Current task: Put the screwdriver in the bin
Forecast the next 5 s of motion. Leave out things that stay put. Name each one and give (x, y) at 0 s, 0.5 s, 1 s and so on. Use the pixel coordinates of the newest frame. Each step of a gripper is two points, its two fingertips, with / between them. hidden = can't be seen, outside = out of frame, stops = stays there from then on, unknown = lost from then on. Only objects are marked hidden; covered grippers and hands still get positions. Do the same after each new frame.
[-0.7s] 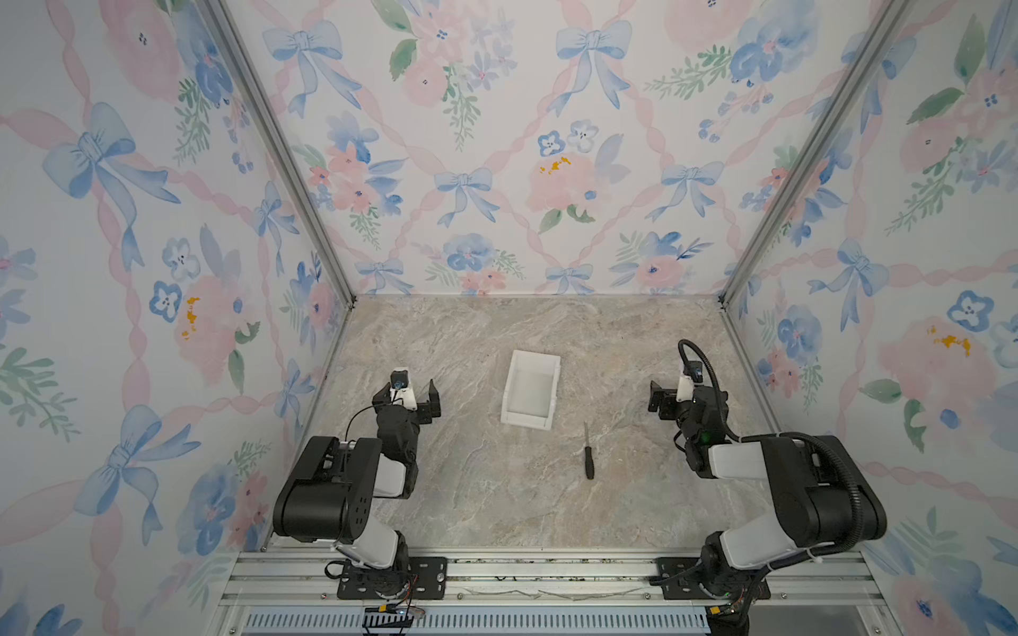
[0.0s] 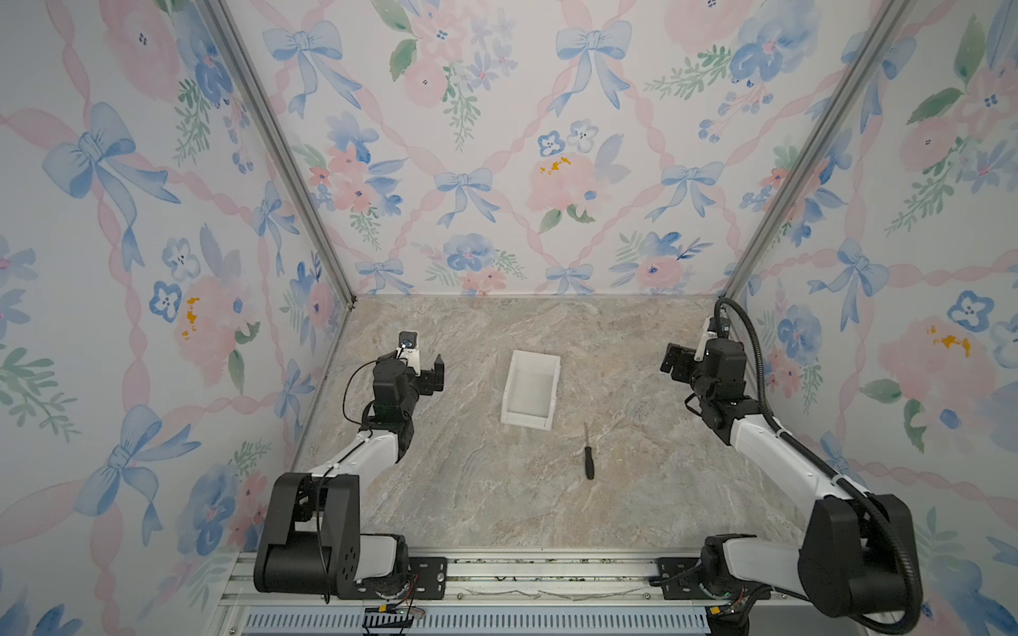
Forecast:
left gripper: (399, 353)/(439, 353) (420, 362)/(452, 362) (430, 368)/(459, 368) stops
right gripper: (668, 343)/(705, 345) (613, 422)/(636, 421) (583, 460)/(603, 458) (578, 464)/(599, 461) (581, 464)/(595, 462) (584, 459)/(597, 458) (571, 427)/(583, 425) (541, 405)/(554, 403) (522, 403)/(534, 401) (516, 401)/(530, 400) (514, 394)/(532, 392)

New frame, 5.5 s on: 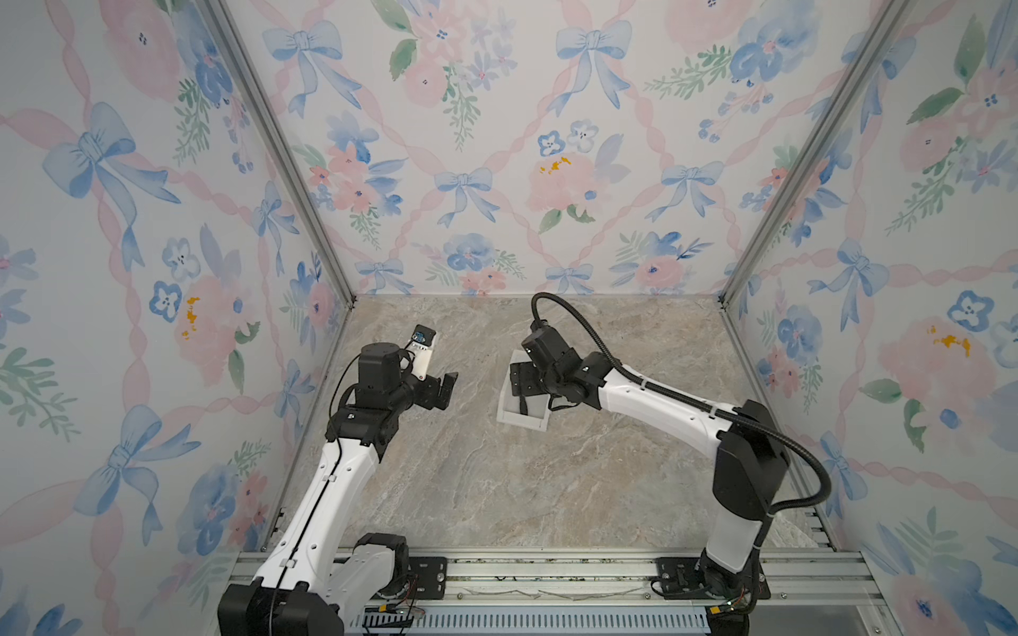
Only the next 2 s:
left gripper: (429, 370)/(458, 372) (417, 367)/(450, 369) (406, 394)/(444, 394) (387, 394)/(428, 392) (379, 391)/(422, 387)
right gripper: (512, 374)/(533, 370) (627, 355)/(660, 356) (666, 391)/(703, 393) (675, 390)/(713, 392) (666, 383)/(706, 384)

